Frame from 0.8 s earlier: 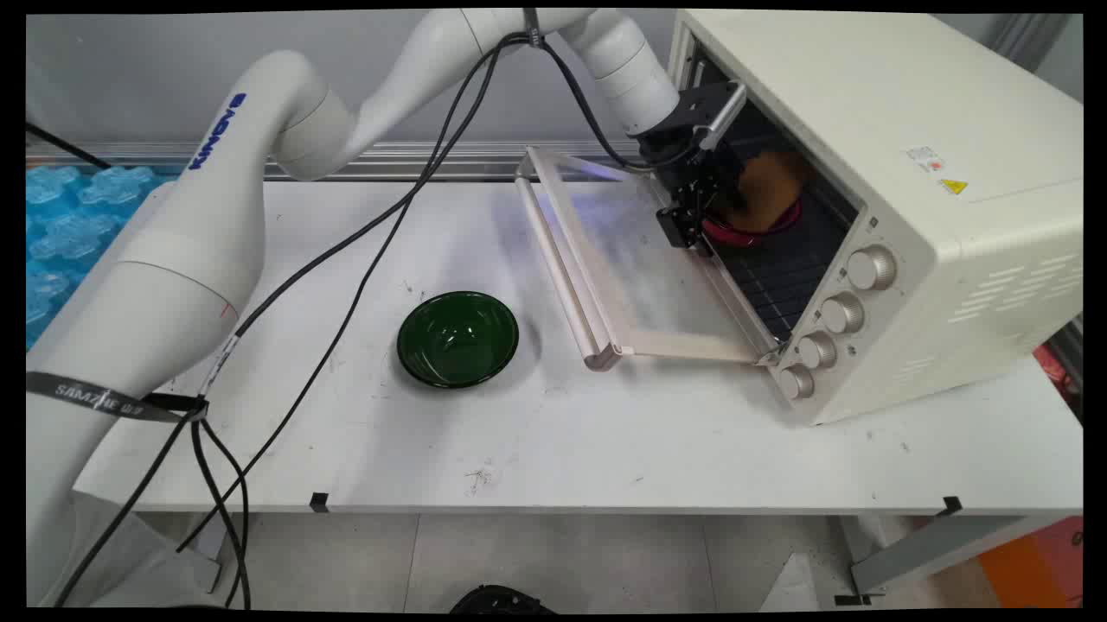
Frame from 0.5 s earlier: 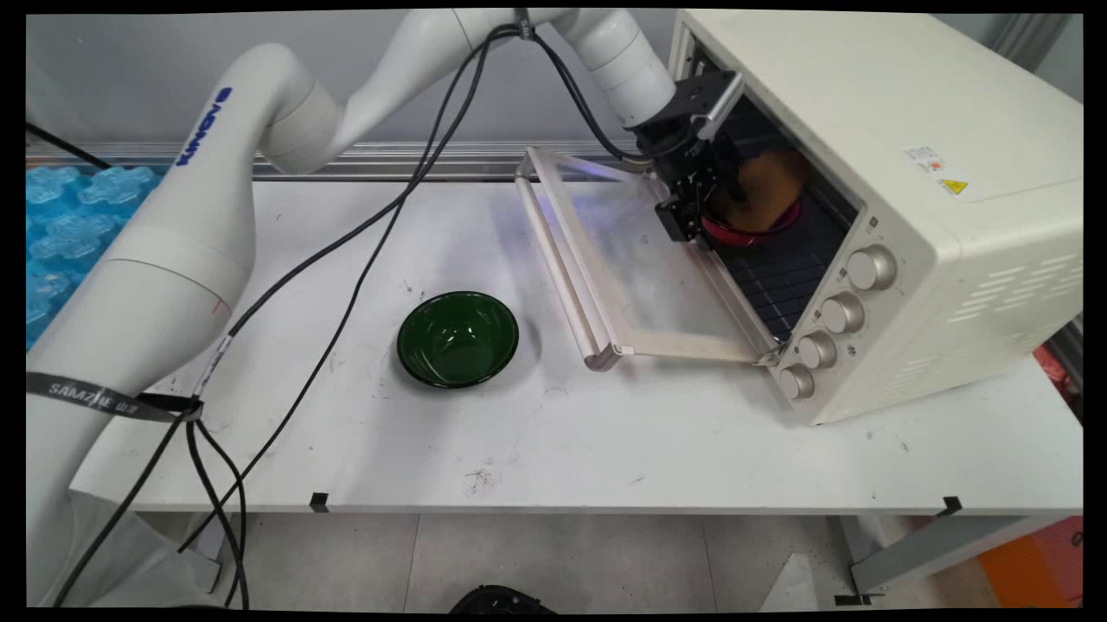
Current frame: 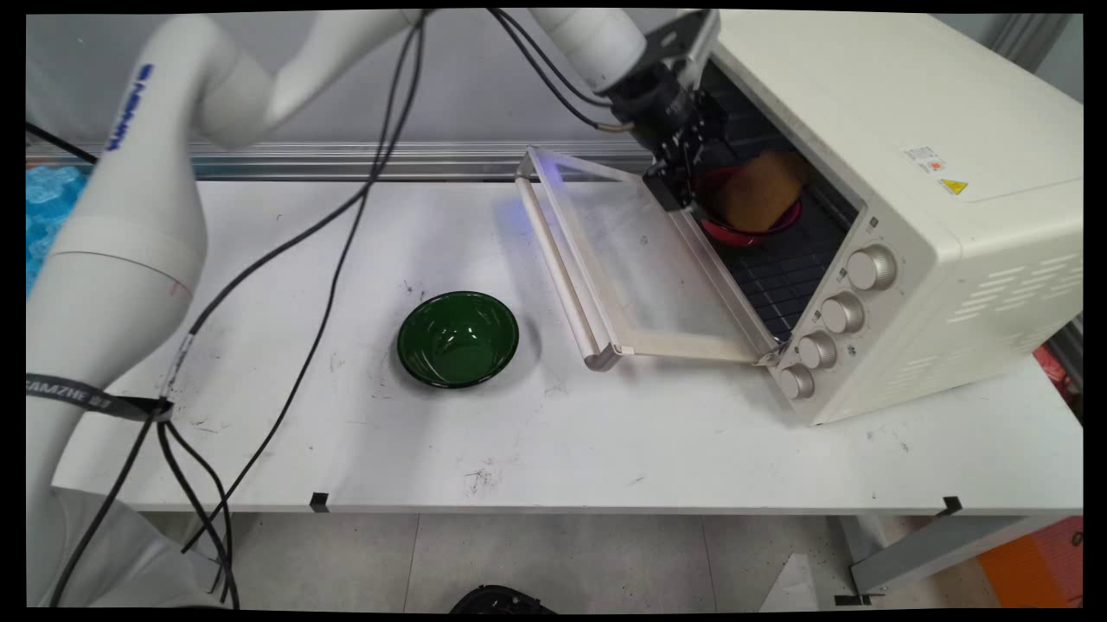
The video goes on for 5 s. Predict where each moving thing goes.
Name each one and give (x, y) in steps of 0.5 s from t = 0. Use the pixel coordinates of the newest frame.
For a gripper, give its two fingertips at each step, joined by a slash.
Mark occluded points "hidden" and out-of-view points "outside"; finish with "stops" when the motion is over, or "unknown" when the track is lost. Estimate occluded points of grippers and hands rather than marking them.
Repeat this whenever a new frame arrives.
black robot gripper: (699, 211)/(720, 152) (674, 174)/(698, 112) (638, 148)/(644, 92) (589, 159)/(586, 107) (555, 189)/(554, 151) (522, 218)/(523, 196) (515, 238)/(517, 223) (521, 253)/(524, 241) (528, 268)/(531, 259) (535, 262)/(538, 255) (541, 258)/(544, 250)

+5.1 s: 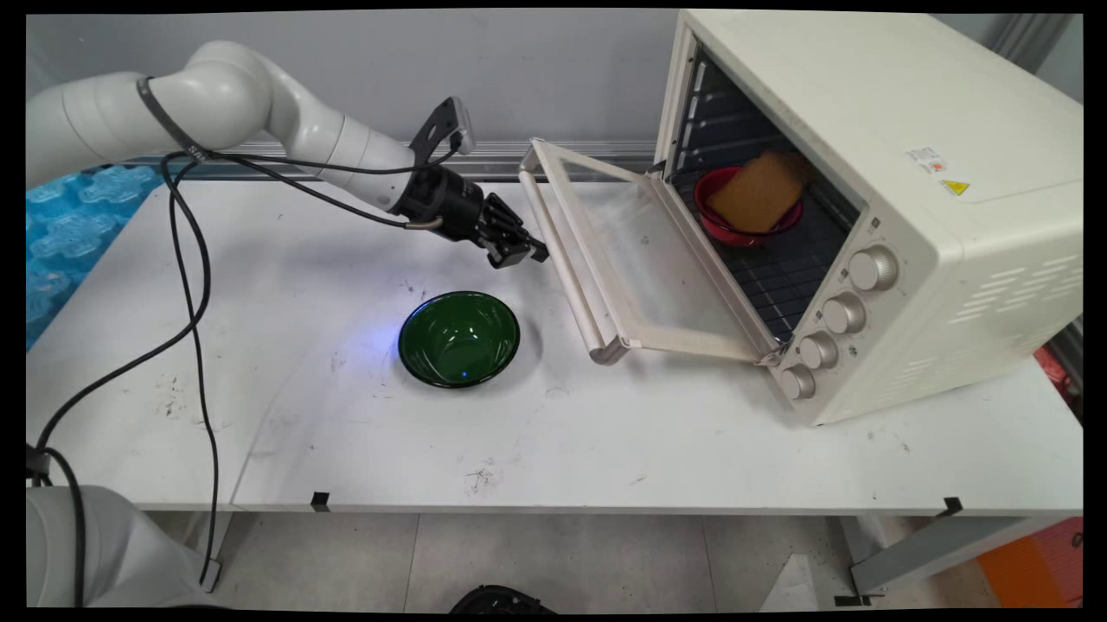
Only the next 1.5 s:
glass oven door with handle: (637, 256) (647, 245) (657, 235) (666, 225)
black robot gripper: (543, 257)/(545, 249) (558, 239)/(560, 231) (573, 221)/(574, 212) (586, 204)/(588, 195)

